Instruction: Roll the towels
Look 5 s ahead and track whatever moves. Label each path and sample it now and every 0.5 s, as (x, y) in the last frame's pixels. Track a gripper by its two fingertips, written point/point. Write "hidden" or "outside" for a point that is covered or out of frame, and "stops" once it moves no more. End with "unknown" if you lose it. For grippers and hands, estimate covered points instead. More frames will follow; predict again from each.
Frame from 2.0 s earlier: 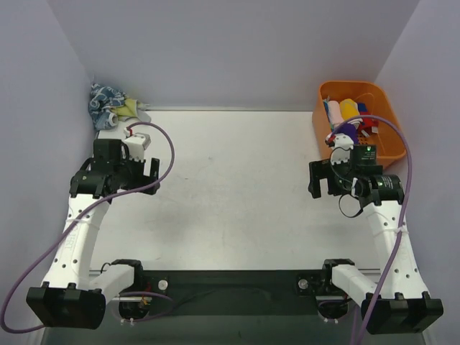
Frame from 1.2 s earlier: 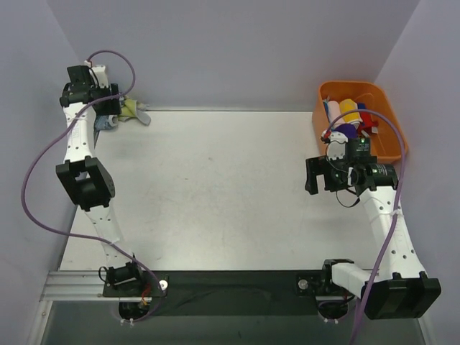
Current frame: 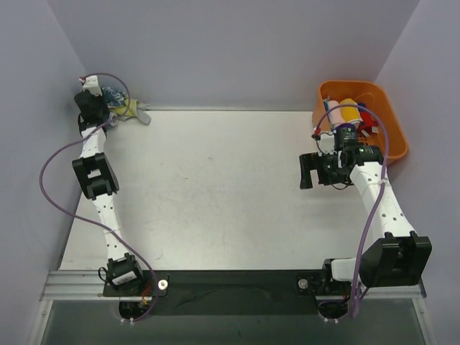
blue patterned towel: (106, 106) (108, 103) (89, 45) (167, 136) (211, 195) (195, 197) (182, 199) (184, 199) (200, 201) (215, 201) (222, 201)
robot's left gripper: (98, 100)/(103, 100) (91, 81)/(91, 81) (81, 11)/(81, 11) (201, 128)/(201, 128) (163, 172)/(175, 173) (167, 174)/(178, 182) (162, 181)/(174, 193) (162, 184)/(173, 199) (186, 195)/(192, 209) (212, 197)/(218, 210) (215, 209)/(219, 222)
robot's right gripper: (301, 187)/(326, 183) (300, 184)/(326, 179) (301, 180)/(327, 173) (303, 184)/(330, 176) (294, 191)/(317, 184) (260, 205)/(269, 202) (216, 211)/(228, 207) (210, 206)/(215, 205) (234, 198)/(235, 198) (247, 198)/(248, 197) (251, 199)/(252, 199)

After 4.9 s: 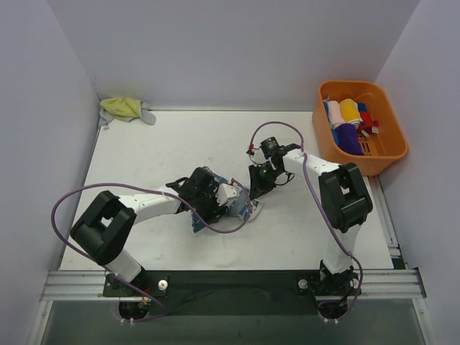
blue patterned towel: (222, 201) (223, 203) (218, 197) (214, 194) (215, 195) (215, 195) (219, 190) (224, 171) (234, 193) (228, 205) (224, 201)
robot's left gripper: (213, 207)/(218, 221) (208, 209)/(208, 209) (163, 190)/(164, 191) (151, 183)/(162, 185) (157, 168)/(168, 174) (157, 167)/(169, 173) (168, 164)/(171, 165) (163, 143)/(163, 143) (158, 164)/(158, 164) (161, 169)/(161, 169) (150, 158)/(159, 158)
robot's right gripper: (250, 198)/(252, 198) (257, 198)/(259, 197) (269, 199)/(271, 198) (268, 204)/(278, 197) (276, 184)/(283, 181) (268, 193)/(275, 190) (270, 192)/(271, 192) (285, 167)/(287, 166) (309, 182)/(311, 181) (285, 177)/(287, 177) (277, 163)/(285, 159)

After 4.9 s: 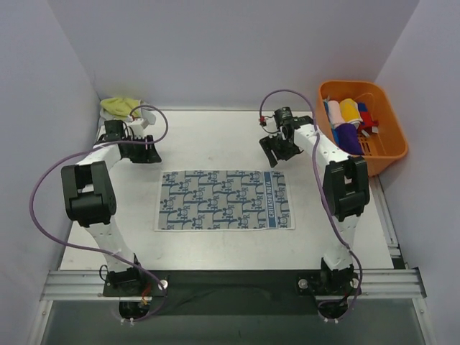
blue patterned towel: (224, 201) (224, 201) (224, 201) (224, 200) (222, 200) (221, 200) (221, 200) (221, 200) (222, 199) (225, 185) (226, 192)
robot's left gripper: (152, 160)/(161, 160) (158, 197)/(161, 199) (163, 226)/(164, 227) (158, 226)/(159, 227) (156, 181)/(166, 189) (154, 163)/(164, 167) (153, 166)/(164, 170) (159, 164)/(167, 168) (164, 167)/(164, 167) (165, 148)/(165, 148) (161, 164)/(161, 164)
robot's right gripper: (273, 166)/(285, 160) (284, 210)/(287, 208) (284, 221)/(286, 219) (286, 222)/(290, 219) (284, 184)/(293, 179) (282, 171)/(290, 168) (280, 175)/(284, 173) (281, 174)/(283, 174) (281, 174)/(283, 174) (285, 152)/(287, 151) (290, 166)/(293, 165)

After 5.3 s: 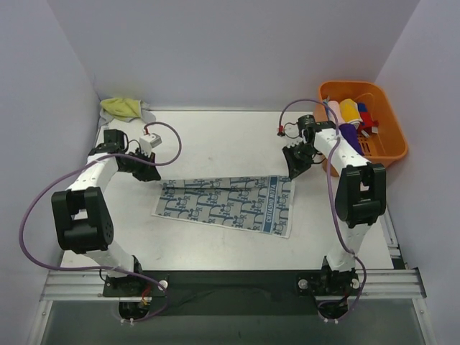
blue patterned towel: (226, 204) (227, 195) (226, 188) (227, 194) (227, 195) (228, 196) (228, 192) (225, 183) (225, 185) (226, 189) (226, 189)
robot's left gripper: (160, 177)/(160, 177) (160, 171)/(160, 171) (160, 164)/(160, 164) (163, 189)/(163, 189) (163, 191)/(163, 191) (168, 200)/(168, 200) (167, 201)/(167, 201) (162, 177)/(162, 177) (162, 188)/(162, 188) (164, 200)/(164, 200) (163, 197)/(166, 202)
robot's right gripper: (291, 178)/(293, 177) (289, 163)/(291, 163) (289, 168)/(290, 166) (285, 189)/(286, 187) (287, 184)/(288, 182) (287, 182)/(289, 181) (287, 189)/(289, 188) (286, 182)/(287, 181) (287, 179)/(288, 178) (287, 182)/(289, 181) (287, 191)/(292, 186)

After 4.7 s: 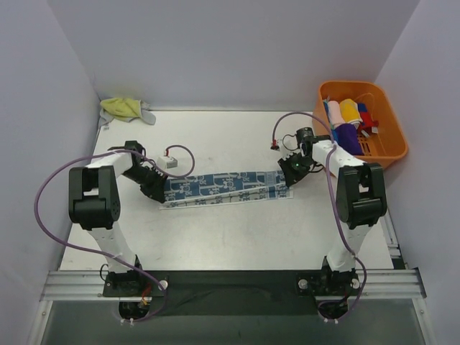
blue patterned towel: (226, 189) (227, 189) (227, 189) (228, 188) (229, 187) (231, 186) (234, 185) (234, 185) (235, 185) (233, 183) (227, 185)
robot's left gripper: (164, 200)/(164, 201) (164, 193)/(167, 199) (169, 190)/(173, 193) (170, 196)/(174, 198) (182, 177)/(186, 178) (176, 182)/(178, 182) (174, 181)/(181, 183) (175, 183)/(183, 186) (176, 186)/(184, 188) (176, 187)/(184, 189) (178, 191)/(185, 192)
robot's right gripper: (288, 185)/(289, 184) (288, 190)/(294, 183) (279, 186)/(285, 181) (279, 180)/(287, 176) (267, 162)/(270, 161) (271, 170)/(274, 169) (284, 160)/(294, 159) (291, 174)/(298, 173) (293, 176)/(295, 176) (293, 163)/(295, 163) (253, 169)/(255, 168)

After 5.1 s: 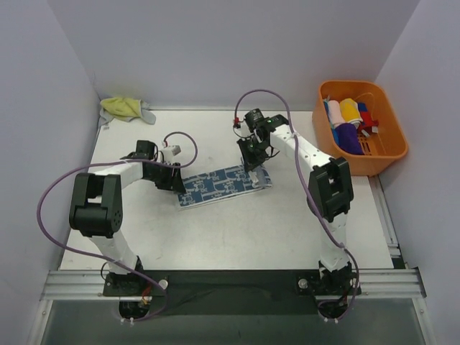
robot's left gripper: (179, 190)/(186, 191) (180, 190)/(186, 191) (180, 190)/(187, 191) (183, 193)/(188, 195) (190, 196)/(193, 197) (188, 170)/(195, 172) (192, 181)/(197, 182) (195, 173)/(199, 175) (197, 172)/(200, 173) (194, 168)/(201, 172) (204, 196)/(209, 210)
robot's right gripper: (246, 172)/(248, 171) (227, 180)/(229, 179) (224, 184)/(227, 183) (238, 163)/(243, 162) (251, 187)/(253, 186) (246, 197)/(252, 197) (243, 199)/(250, 198) (245, 202)/(247, 202) (246, 210)/(247, 210) (244, 208)/(250, 209) (217, 179)/(223, 180)

